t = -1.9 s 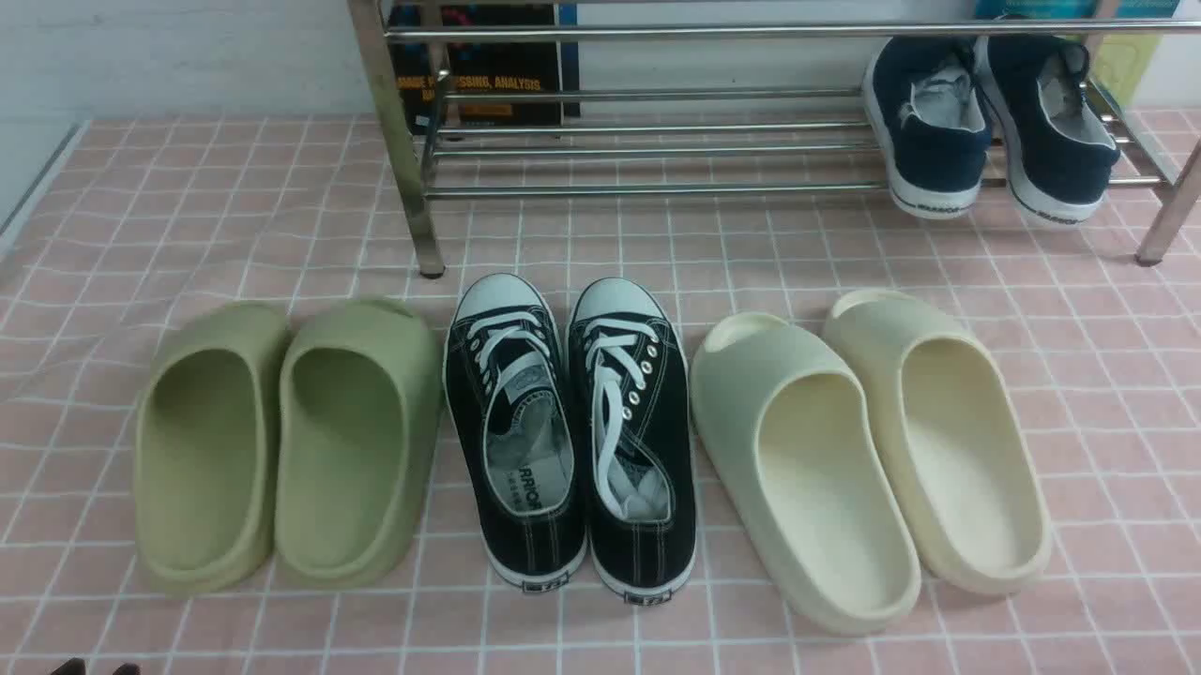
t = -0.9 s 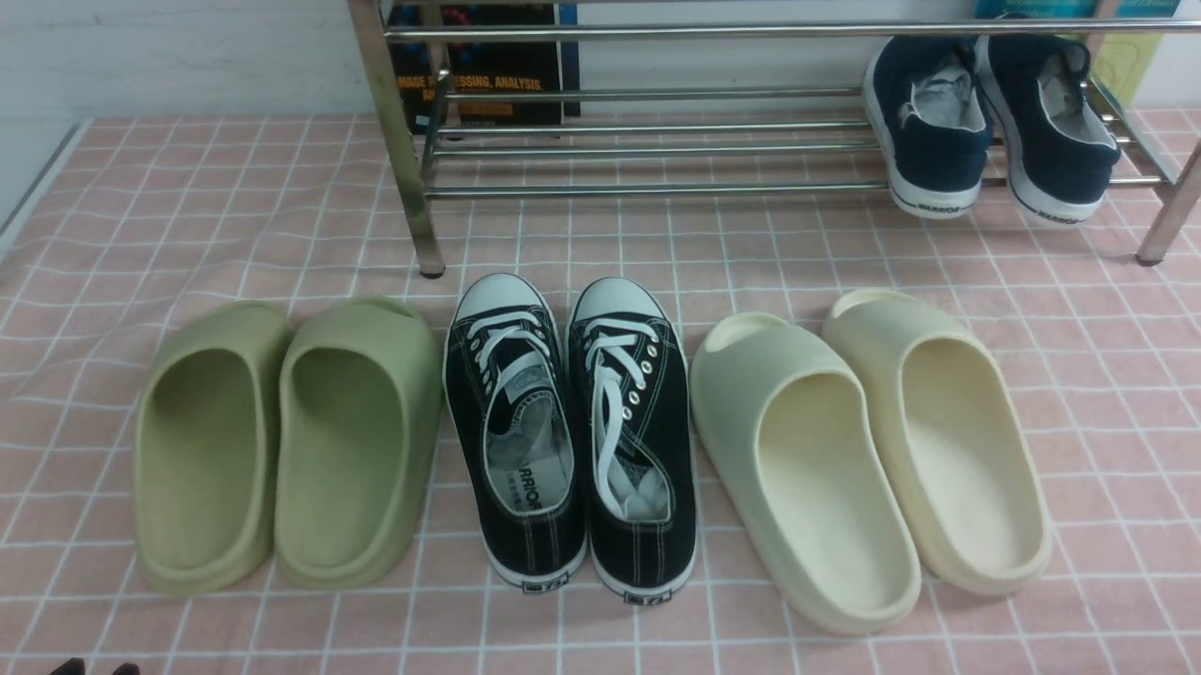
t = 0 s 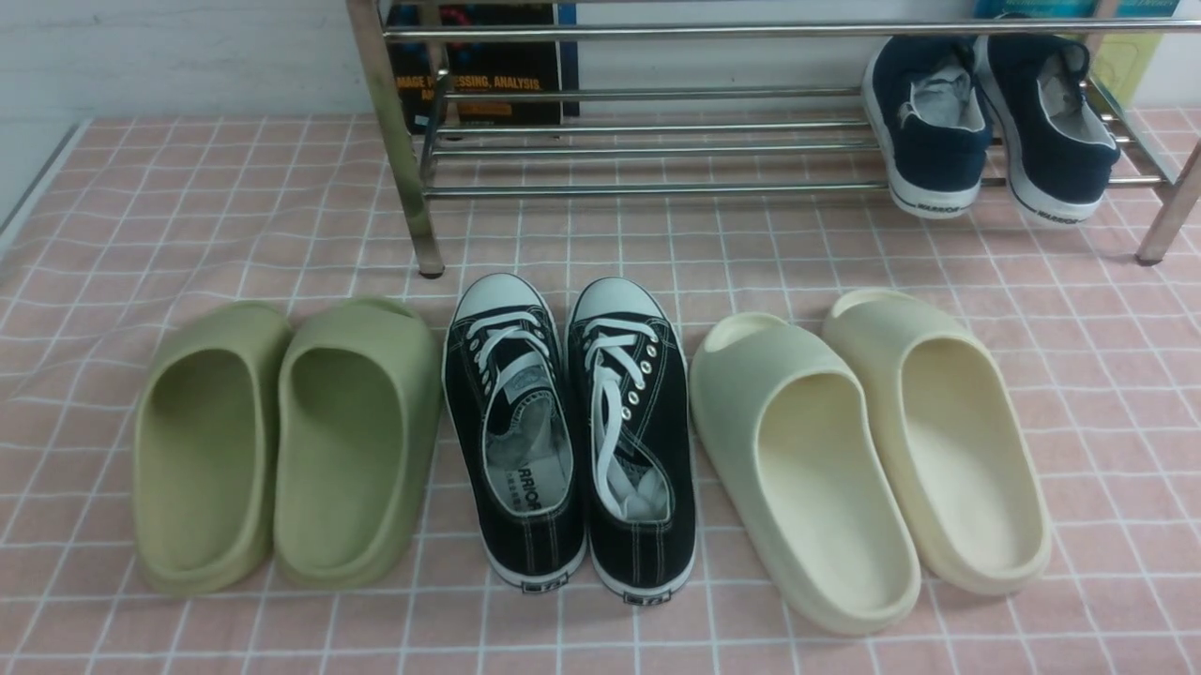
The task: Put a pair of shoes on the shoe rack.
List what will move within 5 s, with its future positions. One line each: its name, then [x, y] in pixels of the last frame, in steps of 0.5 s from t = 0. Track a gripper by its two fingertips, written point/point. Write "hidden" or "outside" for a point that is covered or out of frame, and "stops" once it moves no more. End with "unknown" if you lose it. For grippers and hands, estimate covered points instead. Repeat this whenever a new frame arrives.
black canvas sneaker: [514, 431] [514, 431] [514, 431] [509, 430] [489, 386] [515, 216] [563, 150] stops
robot's left gripper: outside outside [393, 388]/[419, 386] [487, 431]/[555, 450] [465, 339]/[469, 339] [489, 153]/[493, 153] [574, 106]/[578, 106] [573, 111]/[580, 111] [540, 94]/[581, 96] [627, 234]/[628, 234] [597, 250]/[597, 250]

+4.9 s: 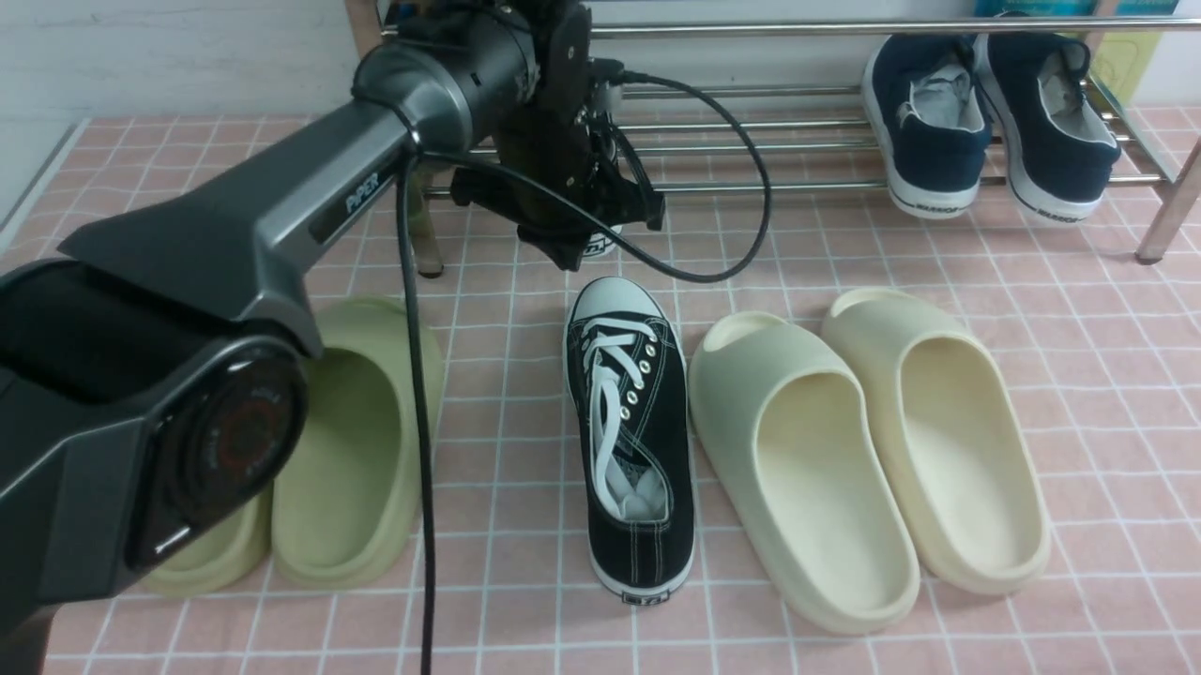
black canvas sneaker: [632, 439] [632, 439] [632, 439] [632, 439] [635, 420] [650, 329] [665, 237] [678, 167] [685, 140] [686, 158] [688, 160]
robot's left gripper: [604, 255]/[604, 255] [580, 230]/[581, 230] [528, 118]/[530, 118] [611, 368]/[615, 369] [613, 437]/[690, 450] [646, 433]/[655, 434] [693, 221]/[702, 221] [694, 151]/[702, 150] [706, 129]/[715, 129] [702, 129]/[737, 132] [736, 156]/[743, 157]

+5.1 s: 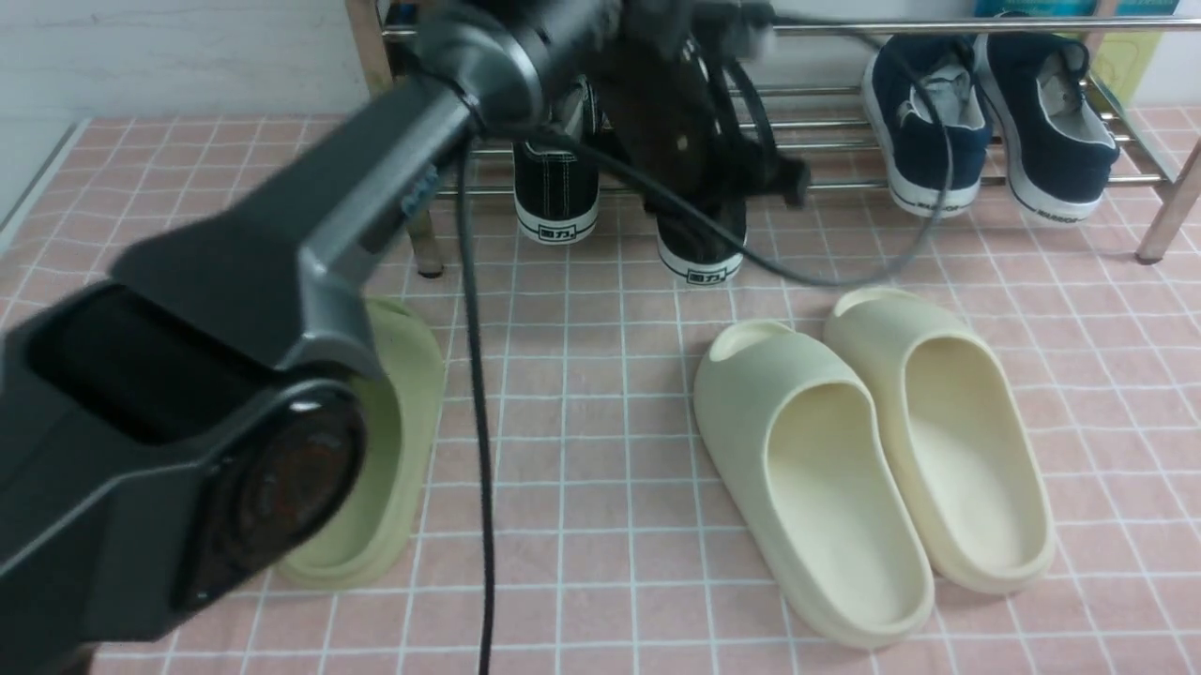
robot's left gripper: [757, 238]/[757, 238] [758, 249]/[758, 249] [750, 210]/[751, 210] outside outside [357, 382]/[361, 385] [368, 563]/[373, 567] [119, 513]/[127, 515] [63, 597]/[67, 597] [113, 673]/[116, 673] [113, 673]/outside

